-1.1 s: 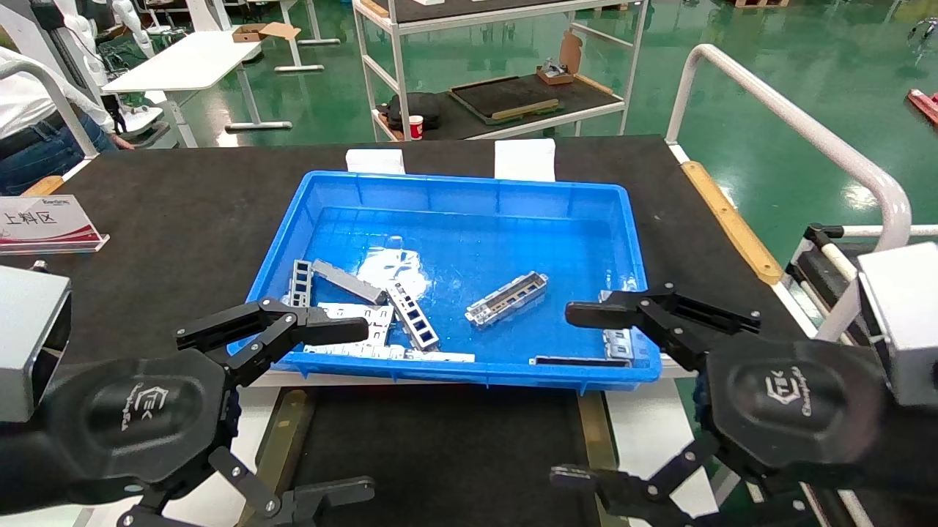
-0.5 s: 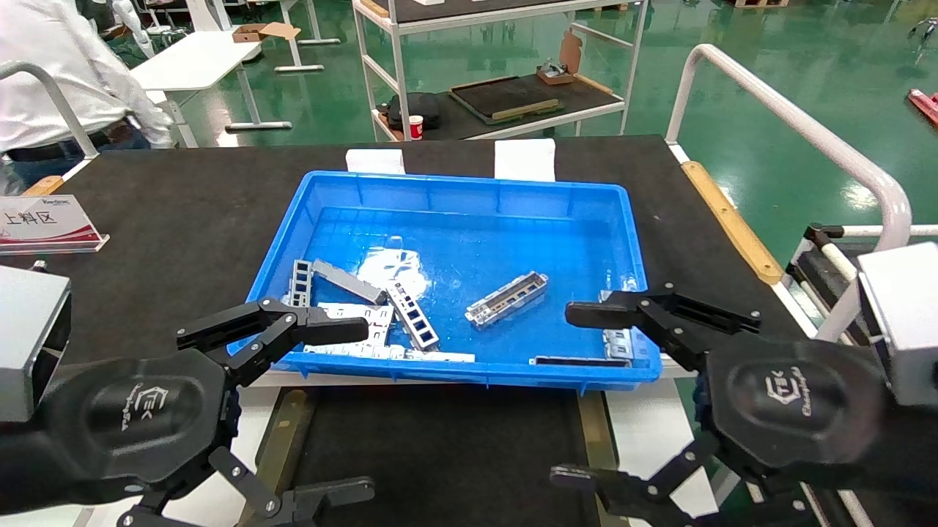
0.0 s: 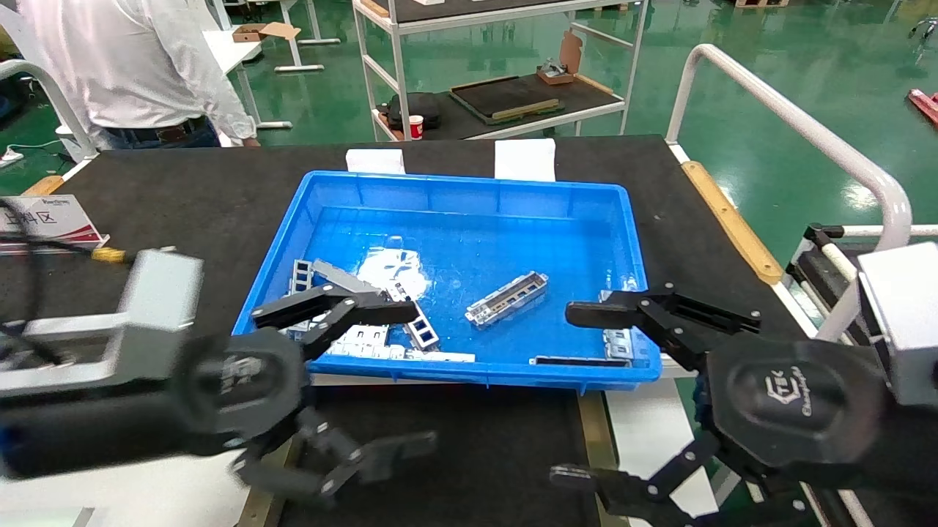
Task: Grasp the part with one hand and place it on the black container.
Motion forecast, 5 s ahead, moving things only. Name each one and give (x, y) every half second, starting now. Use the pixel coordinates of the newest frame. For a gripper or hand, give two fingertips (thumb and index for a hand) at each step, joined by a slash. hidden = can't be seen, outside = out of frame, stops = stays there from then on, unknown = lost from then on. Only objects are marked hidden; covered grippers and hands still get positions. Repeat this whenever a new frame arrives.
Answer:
grey metal part: (507, 297) (507, 297) (507, 297) (507, 297) (507, 297) (507, 297) (506, 296) (510, 261) (523, 300) (538, 432) (503, 515)
hand on the right: (259, 145)/(254, 151) (310, 144)/(302, 149) (437, 135)/(429, 143) (553, 114)/(545, 123) (581, 106)/(573, 114) (588, 116)/(580, 122) (593, 124)/(587, 130) (602, 127)/(596, 133) (605, 129)/(602, 136) stops
robot's left gripper: (419, 418)/(405, 317) (496, 327)/(468, 267) (519, 305)/(486, 262) (518, 313)/(484, 274) (510, 316)/(478, 282) (504, 323)/(481, 300) (499, 320)/(488, 310) (501, 276)/(491, 268) (562, 274)/(552, 263) (536, 437)/(529, 418) outside/(473, 526)
robot's right gripper: (564, 473)/(565, 309) (564, 473)/(565, 309) (564, 473)/(565, 309) (564, 473)/(565, 309) (557, 462)/(559, 316) (540, 428)/(543, 338) (533, 394)/(534, 366) (532, 384)/(533, 375) stops

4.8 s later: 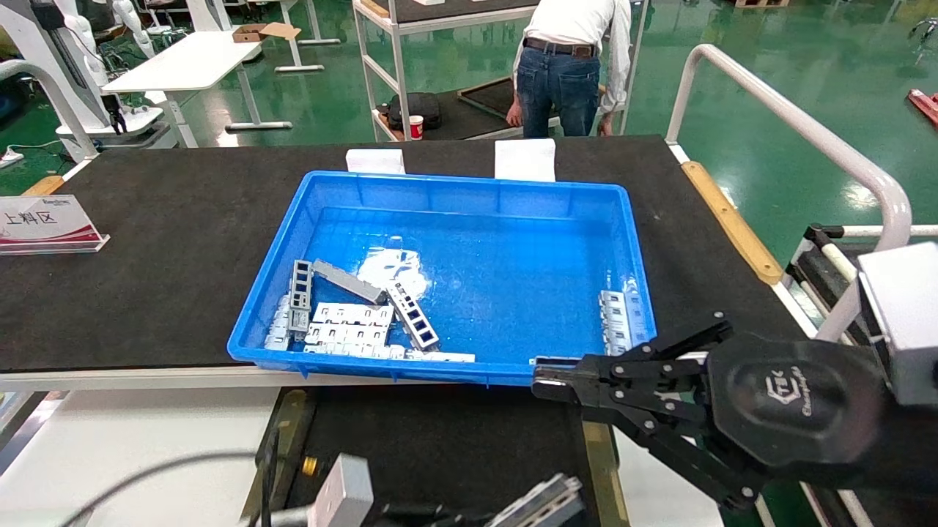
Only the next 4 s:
grey metal part: (523, 517) (462, 512) (450, 480) (452, 476) (454, 471) stops
black tray: (513, 100) (514, 100) (523, 95) (528, 94) (532, 92) (536, 91) (539, 95) (529, 97) (513, 97)
hand on the left: (517, 123)/(511, 127) (522, 123)/(517, 127) outside outside outside (541, 75)/(545, 85) (525, 87)/(530, 97) (510, 94)/(515, 104) (495, 97)/(501, 107)
robot's left gripper: outside/(493, 511) (460, 526)/(449, 521) (449, 493)/(438, 492) (449, 476)/(439, 478) (451, 479)/(440, 481) (457, 480)/(439, 482) (488, 522)/(452, 501) outside/(465, 520) outside/(475, 500)
robot's right gripper: (532, 383)/(533, 375) (532, 383)/(533, 375) (532, 383)/(533, 375) (532, 383)/(533, 375) (532, 384)/(533, 375) (534, 402)/(535, 358) (545, 440)/(548, 330) (560, 467)/(561, 313) (564, 473)/(565, 309)

